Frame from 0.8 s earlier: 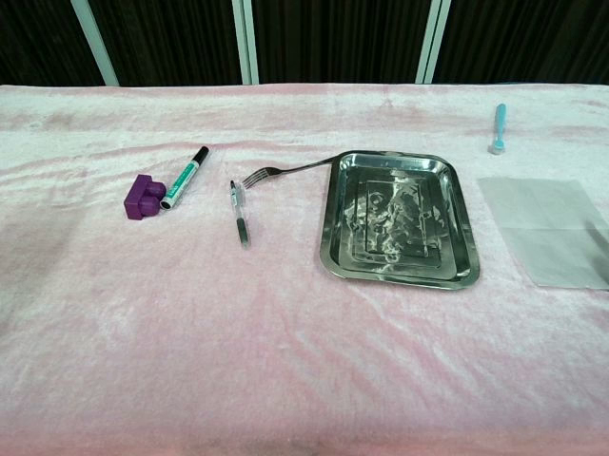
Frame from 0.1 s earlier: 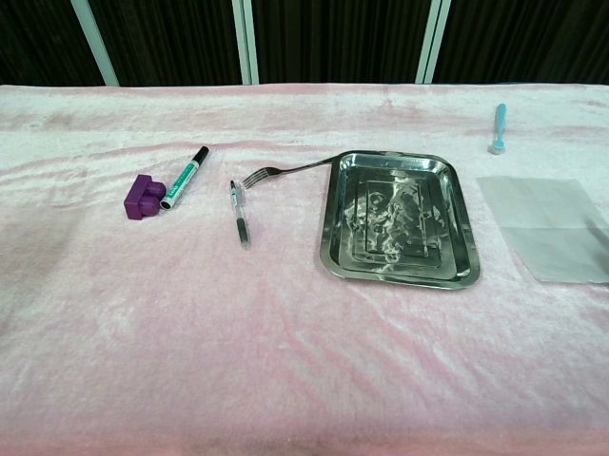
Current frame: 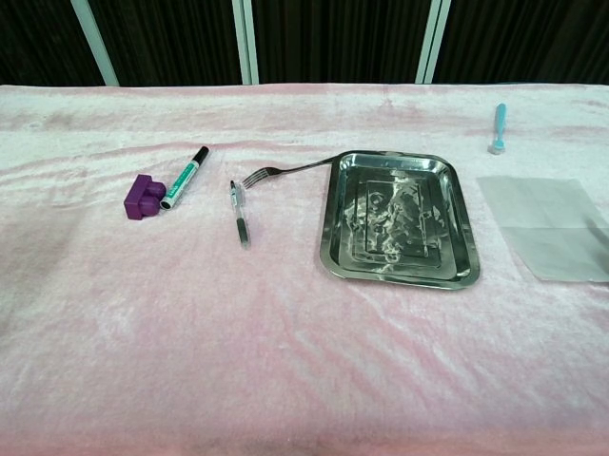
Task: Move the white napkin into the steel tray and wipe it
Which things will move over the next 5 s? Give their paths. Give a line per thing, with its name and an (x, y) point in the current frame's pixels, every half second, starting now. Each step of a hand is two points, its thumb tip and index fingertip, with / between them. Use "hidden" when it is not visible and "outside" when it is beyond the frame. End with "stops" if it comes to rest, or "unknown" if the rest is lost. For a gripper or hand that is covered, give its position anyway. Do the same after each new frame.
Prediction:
white napkin: (559, 230) (531, 223) (488, 211) (432, 203) (415, 215) (407, 208) (404, 206) (404, 209) (401, 209) (400, 212) (400, 215)
five-fingered robot hand: outside outside (523, 269)/(531, 263) (479, 250)/(485, 244) (454, 265)/(461, 258) (444, 257)/(450, 251) (439, 255)/(444, 249) (438, 260)/(444, 254) (436, 262)/(442, 255) (434, 265)/(435, 255) (436, 268)/(422, 244)

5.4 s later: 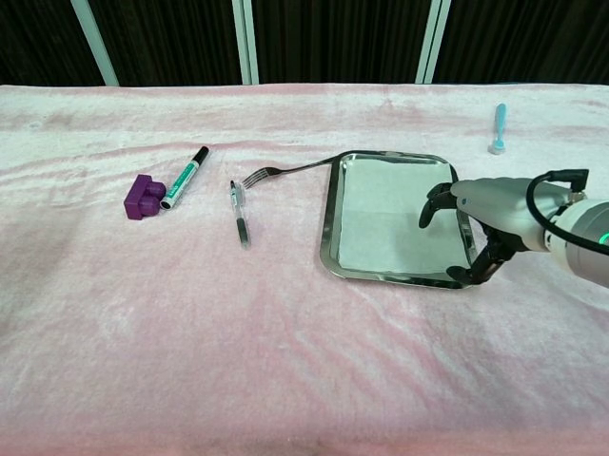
five-fingered robot hand: (448, 271)/(422, 227) (420, 246)/(398, 198) (398, 244)/(379, 198) (396, 250)/(378, 207) (398, 251)/(379, 212) (394, 249)/(375, 214) (390, 249)/(371, 214) (390, 249)/(371, 211) (403, 229)/(382, 186) (541, 182)/(518, 124) outside

